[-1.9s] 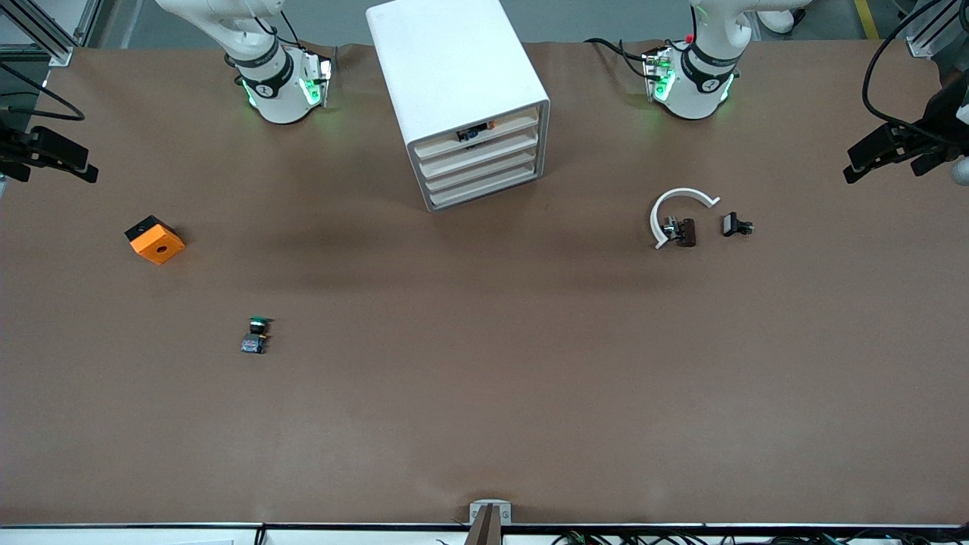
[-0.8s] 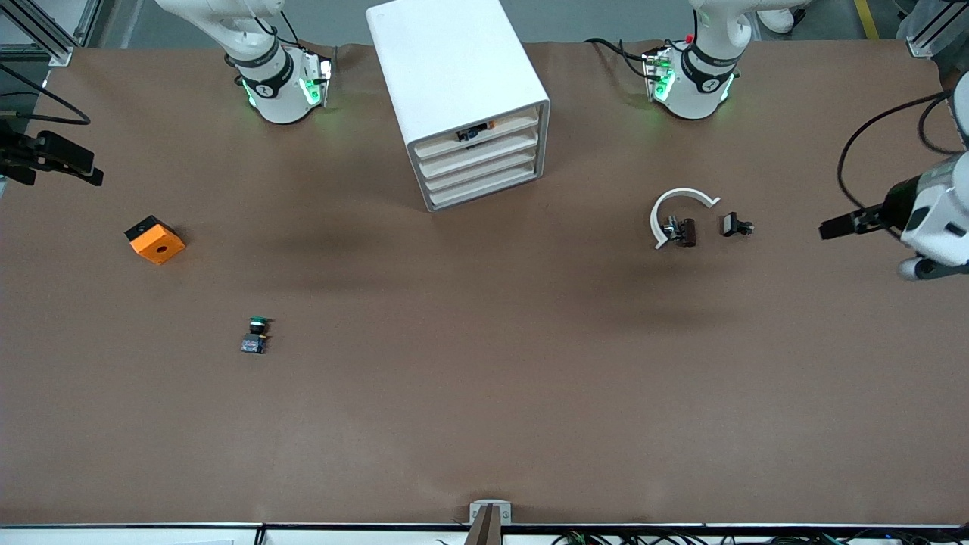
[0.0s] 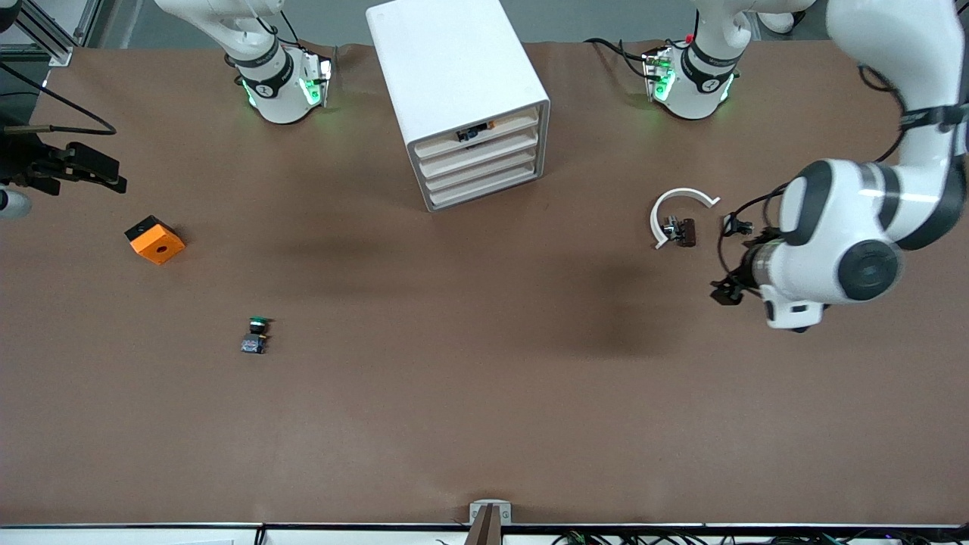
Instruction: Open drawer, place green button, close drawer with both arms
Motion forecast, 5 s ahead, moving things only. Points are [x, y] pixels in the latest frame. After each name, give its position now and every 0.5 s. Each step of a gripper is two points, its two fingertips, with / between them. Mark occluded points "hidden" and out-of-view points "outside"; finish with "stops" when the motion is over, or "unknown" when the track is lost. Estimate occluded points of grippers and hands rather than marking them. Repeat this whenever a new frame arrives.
green push button: [256, 335] [256, 335] [256, 335] [256, 335] [256, 335] [256, 335] [255, 333] [252, 329] [261, 305] [277, 275] [360, 250]
white drawer: [477, 154] [477, 154] [477, 154] [477, 154] [477, 154] [477, 154] [477, 154] [477, 154] [483, 167] [489, 182] [492, 188]
robot's left gripper: [714, 285]/[742, 248] [642, 284]/[649, 242] [572, 261]/[571, 222] [525, 236]/[520, 203] [499, 204]/[496, 182] [490, 188]/[488, 169] [483, 174]/[482, 158] [482, 171]/[481, 161] [485, 173]/[485, 170] [503, 210]/[502, 207] [510, 240]/[508, 219]
robot's right gripper: [62, 190]/[124, 187] [118, 236]/[172, 233] [179, 282]/[224, 281] [216, 314]/[257, 315] [229, 330]/[267, 334] [237, 333]/[271, 337] [248, 335]/[264, 337] [245, 330]/[262, 332] [244, 306]/[262, 308] [270, 270]/[288, 276] [344, 235]/[361, 246]

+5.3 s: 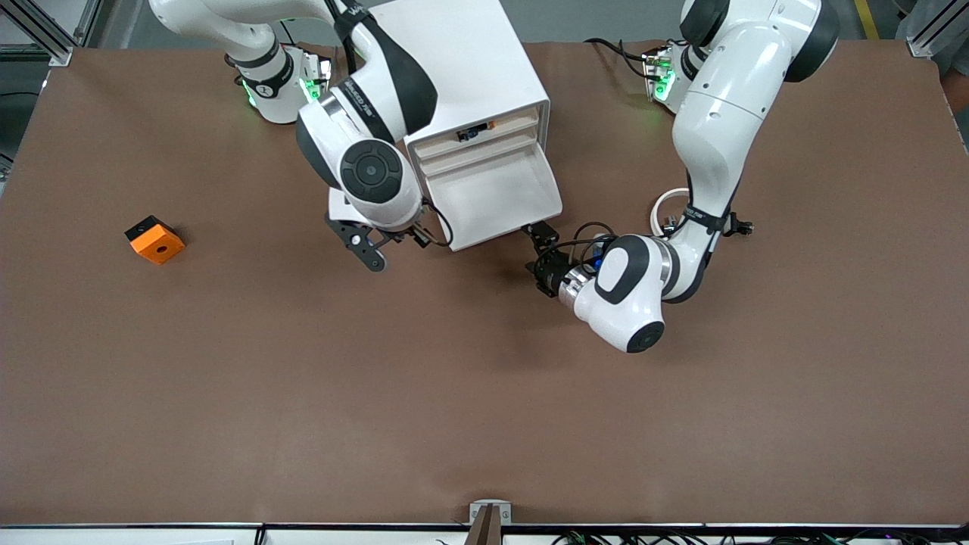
green push button: [418, 232] [462, 218] [477, 214] [490, 211] [501, 207] [499, 205] [497, 203] [497, 203] [493, 196] [486, 180] hidden
white drawer: [494, 192] [494, 192] [494, 192] [494, 192] [494, 192] [494, 192] [494, 192] [494, 192] [491, 186] [483, 169] [478, 158]
robot's left gripper: [527, 262]/[523, 227] [568, 295]/[566, 253] [642, 326]/[656, 279] [669, 306]/[705, 270] [651, 302]/[693, 280] [609, 285]/[650, 269] [565, 285]/[603, 269] [523, 267]/[560, 255] [494, 241]/[531, 232] [473, 216]/[509, 207] [461, 196]/[496, 186]
robot's right gripper: [399, 215]/[413, 229] [450, 204]/[460, 220] [477, 194]/[485, 210] [484, 197]/[493, 213] [494, 192]/[503, 207] [493, 181]/[512, 215] [465, 156]/[488, 197] [351, 135]/[388, 174] [187, 157]/[238, 177] [104, 178]/[157, 187] [78, 184]/[131, 191]

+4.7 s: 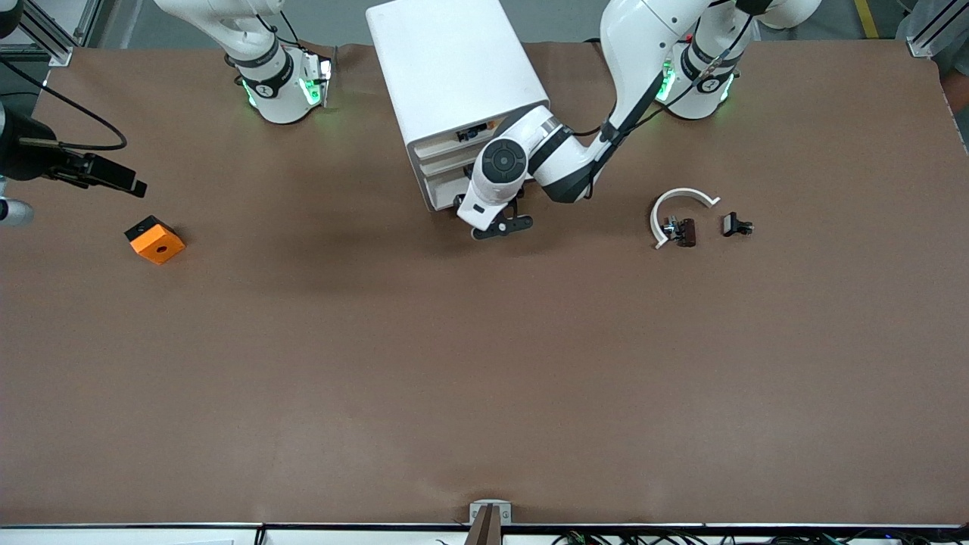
robot's left gripper: [467, 207]/[504, 199] [459, 193]/[494, 182] [473, 216]/[507, 201] [573, 307]/[606, 283] [711, 315]/[751, 283] [840, 273]/[893, 242] [883, 198]/[947, 180] [820, 156]/[882, 148] [795, 156]/[859, 155] [811, 164]/[875, 164] [813, 167]/[878, 166]
robot's right gripper: [90, 183]/[142, 191] [66, 181]/[122, 189] [45, 178]/[103, 186] [43, 178]/[102, 186] [39, 180]/[100, 186] [33, 182]/[94, 184] stops

